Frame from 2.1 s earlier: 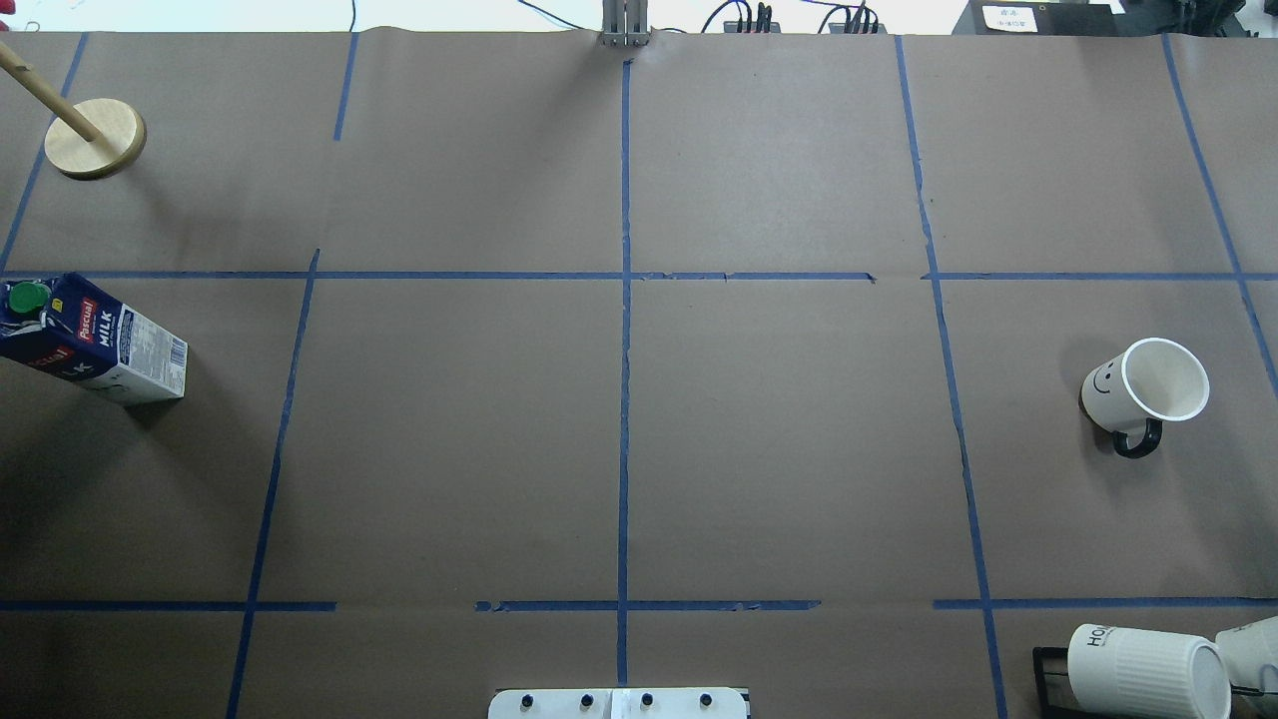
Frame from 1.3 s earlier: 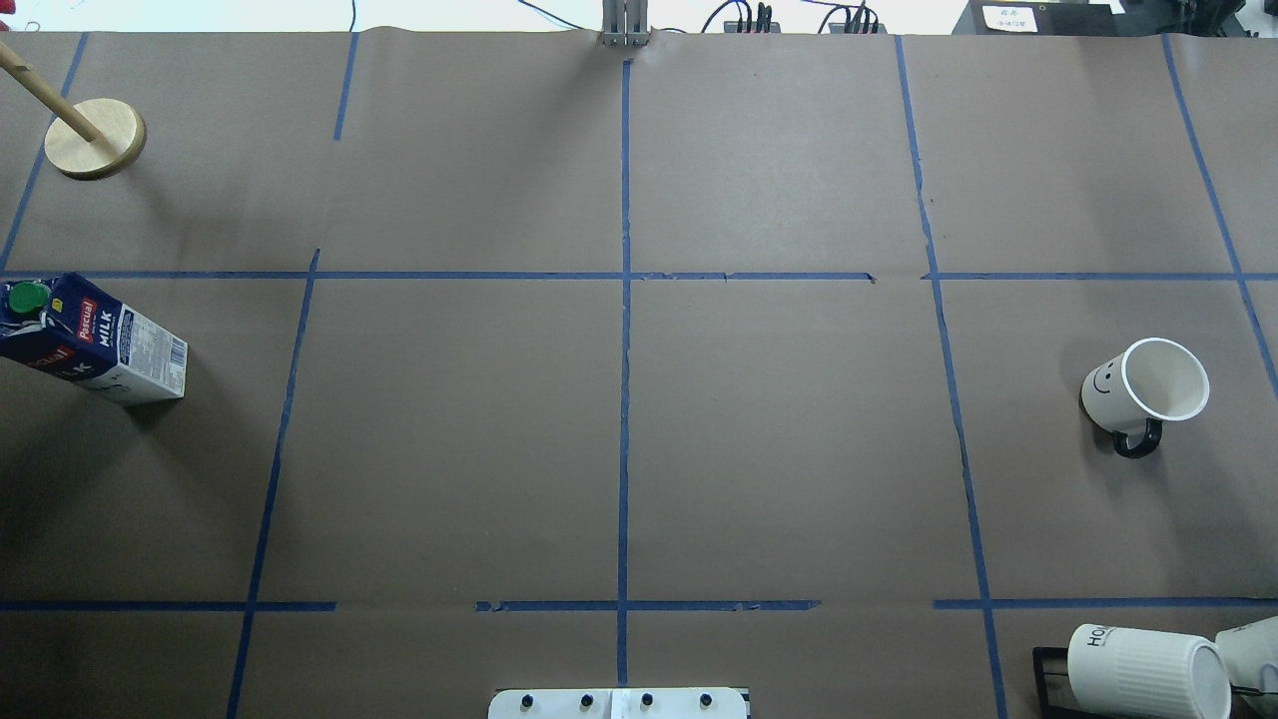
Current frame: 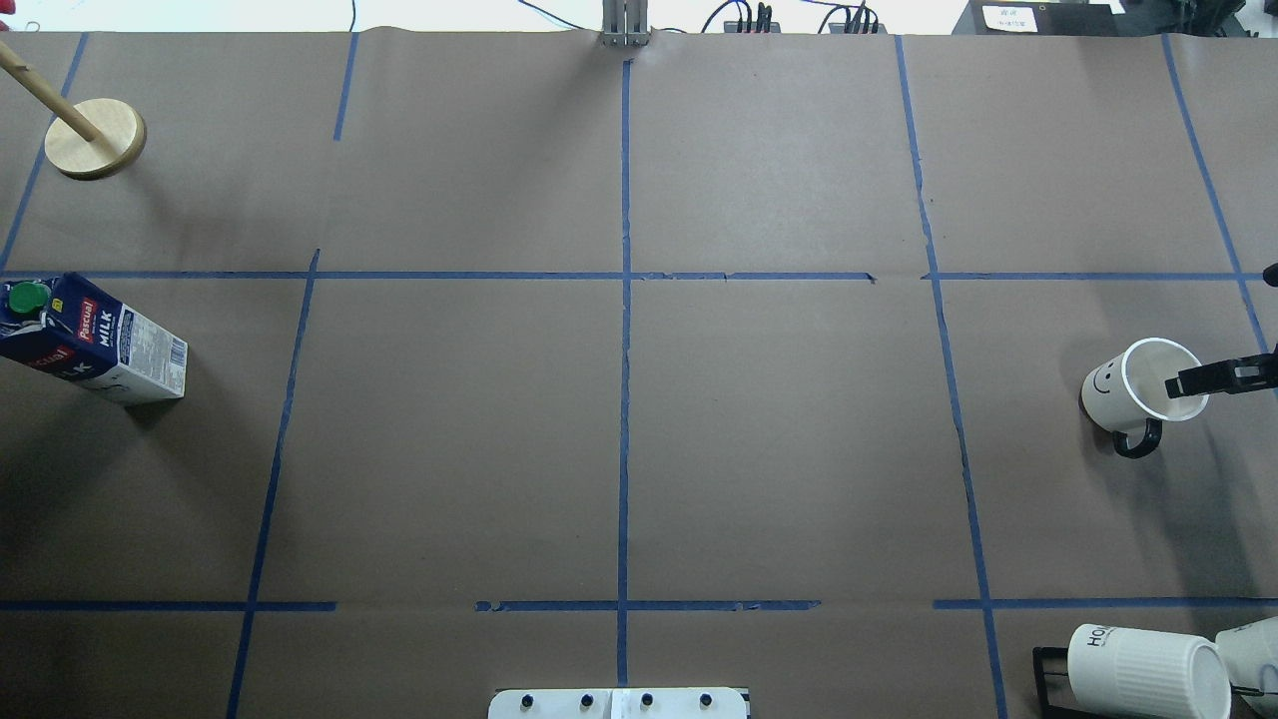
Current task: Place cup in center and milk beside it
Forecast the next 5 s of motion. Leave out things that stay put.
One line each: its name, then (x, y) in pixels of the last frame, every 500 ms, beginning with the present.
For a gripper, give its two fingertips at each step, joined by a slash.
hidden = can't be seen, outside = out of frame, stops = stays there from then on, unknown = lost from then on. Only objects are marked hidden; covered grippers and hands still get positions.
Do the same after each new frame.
white mug with black handle: (1144, 391) (1142, 390) (1121, 380) (979, 280) (865, 287) (753, 304) (653, 319) stops
robot's right gripper: (1167, 389)/(1232, 381) (1152, 391)/(1182, 388) (1135, 376)/(1138, 376) (1007, 280)/(1011, 280) (797, 262)/(801, 262) (688, 316)/(691, 316) (688, 323)/(691, 323) (687, 320)/(695, 320) (680, 263)/(735, 268) (808, 190)/(885, 191) (1071, 198)/(1141, 182)

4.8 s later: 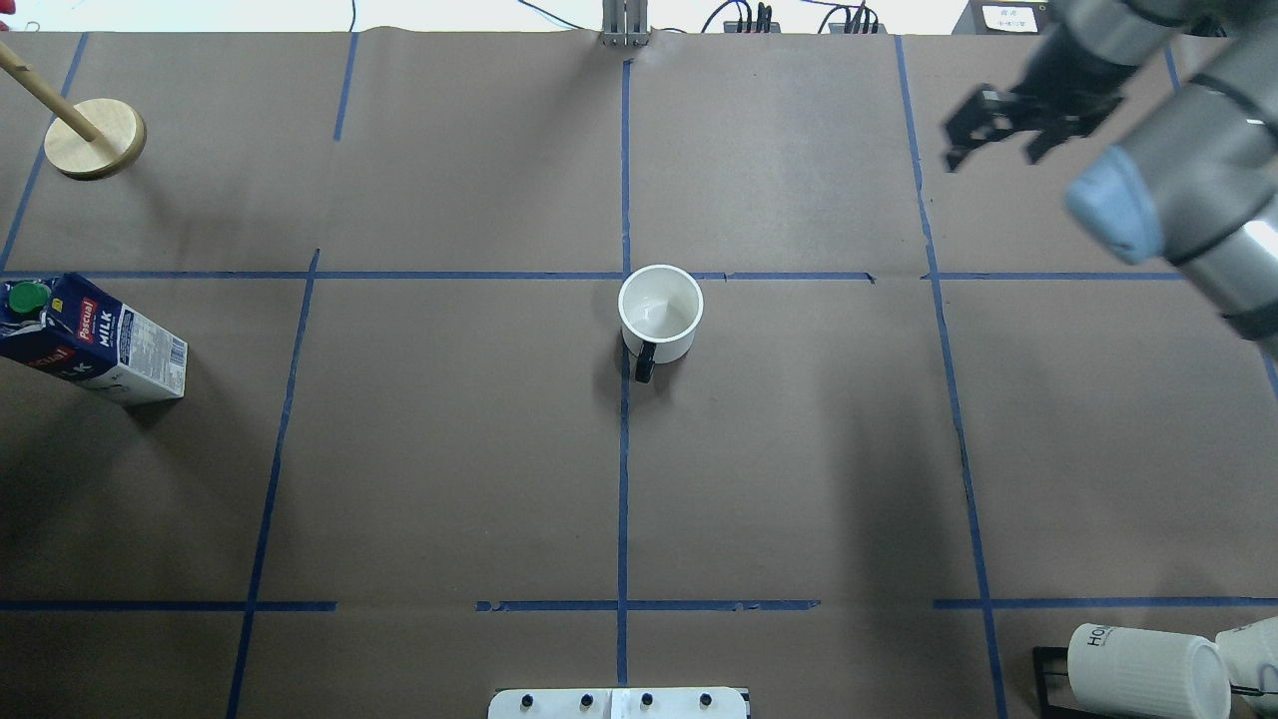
blue and white milk carton: (94, 340) (94, 340) (94, 340) (94, 340) (96, 339) (98, 338) (99, 338) (161, 279) (347, 258) (530, 265) (581, 287)
robot's left gripper: outside outside outside outside/(20, 238) outside/(58, 278) outside/(83, 314) (28, 322)/(87, 319) (99, 266)/(137, 265) (309, 212)/(349, 209) (517, 236)/(555, 232) (558, 262)/(595, 260)
robot's right gripper: (942, 171)/(1016, 163) (1224, 260)/outside outside outside stops

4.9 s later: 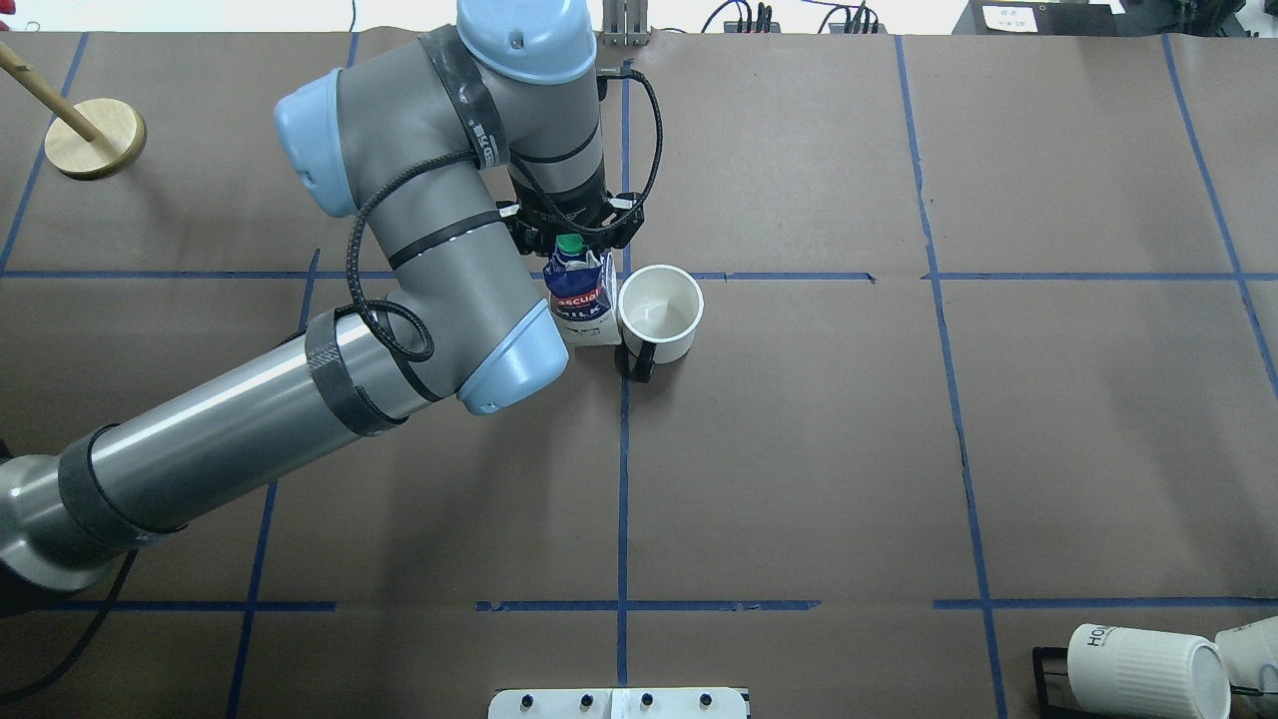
robot's left gripper: (558, 259)/(594, 257) (553, 266)/(598, 264) (517, 237)/(604, 238) (335, 193)/(426, 206) (10, 186)/(92, 215) outside outside outside stops

